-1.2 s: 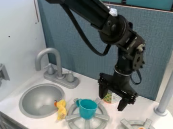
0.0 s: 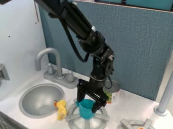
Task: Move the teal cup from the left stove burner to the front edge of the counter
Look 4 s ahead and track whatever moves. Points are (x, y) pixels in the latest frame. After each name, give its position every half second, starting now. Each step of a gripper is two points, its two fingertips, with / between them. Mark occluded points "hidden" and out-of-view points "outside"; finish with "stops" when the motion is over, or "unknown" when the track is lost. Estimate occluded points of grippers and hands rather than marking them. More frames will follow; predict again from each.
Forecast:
teal cup: (87, 109) (87, 109) (87, 109) (89, 108) (90, 108) (90, 126) hidden hidden (99, 128)
black robot gripper: (79, 102)/(94, 113) (82, 106)/(96, 116) (85, 111)/(94, 120) (90, 113)/(96, 120) (94, 114)/(98, 120) outside outside outside outside

